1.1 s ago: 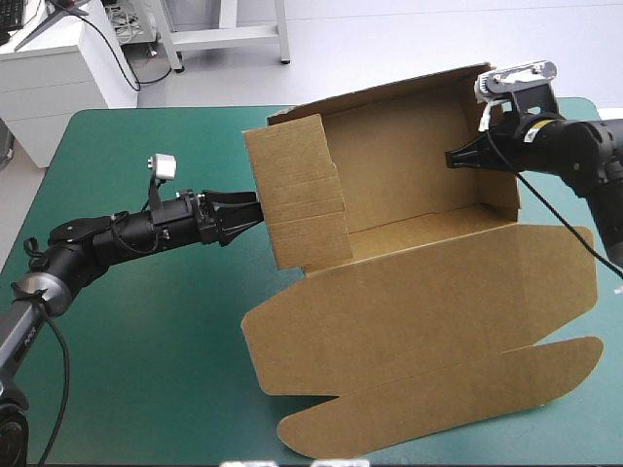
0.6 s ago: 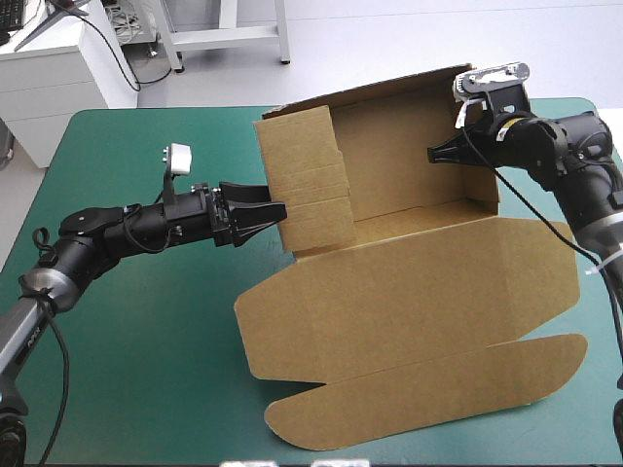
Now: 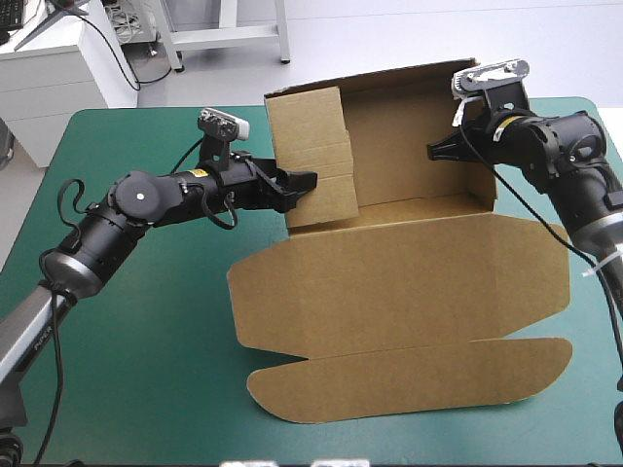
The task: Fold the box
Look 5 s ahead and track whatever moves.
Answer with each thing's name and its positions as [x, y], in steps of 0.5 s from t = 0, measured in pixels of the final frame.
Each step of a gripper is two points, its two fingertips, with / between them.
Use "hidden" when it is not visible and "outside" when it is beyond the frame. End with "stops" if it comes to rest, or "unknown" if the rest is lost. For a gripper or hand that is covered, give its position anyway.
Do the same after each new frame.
brown cardboard box: [395, 250] [382, 258] [376, 271] [358, 310] [349, 325] [347, 329] [345, 332] stops
left gripper: [316, 181]/[299, 184] [293, 188]/[276, 191] [288, 198]/[270, 200] [280, 222]/[264, 222] [282, 229]/[266, 229] [285, 226]/[269, 226] [283, 223]/[268, 222] [277, 216]/[263, 214] [259, 221]/[245, 212] [224, 266]/[209, 245] [197, 355]/[182, 321]
right gripper: [428, 152]/[445, 158] [411, 155]/[428, 160] [407, 165]/[425, 169] [384, 194]/[400, 196] [376, 210]/[393, 212] [376, 217]/[393, 218] [385, 214]/[398, 217] [403, 202]/[410, 211] [416, 195]/[418, 208] [419, 193]/[420, 206] [407, 200]/[412, 217]

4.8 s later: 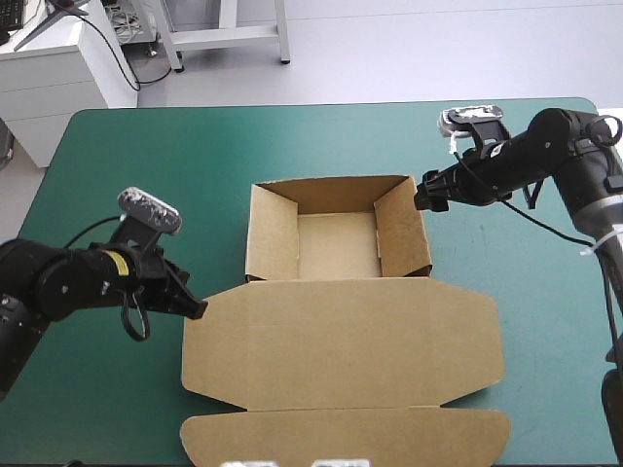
brown cardboard box: [344, 335] [344, 335] [359, 341] [410, 319] [462, 298] [513, 277] [529, 277] [535, 277] stops
left gripper: [202, 312]/[188, 282] [190, 407]/[175, 369] [188, 409]/[173, 369] [188, 409]/[173, 369] [188, 409]/[173, 369] [188, 409]/[173, 369] [188, 409]/[173, 369] [188, 409]/[173, 369] [189, 405]/[174, 364] [194, 400]/[179, 358] [200, 413]/[187, 377]
right gripper: [417, 192]/[419, 205] [395, 210]/[405, 232] [382, 217]/[404, 237] [440, 199]/[461, 214] [498, 180]/[518, 192] [555, 162]/[575, 170] [606, 162]/[615, 172] [614, 164]/[621, 178] [581, 148]/[602, 172] [495, 186]/[521, 195] [466, 311]/[491, 296]

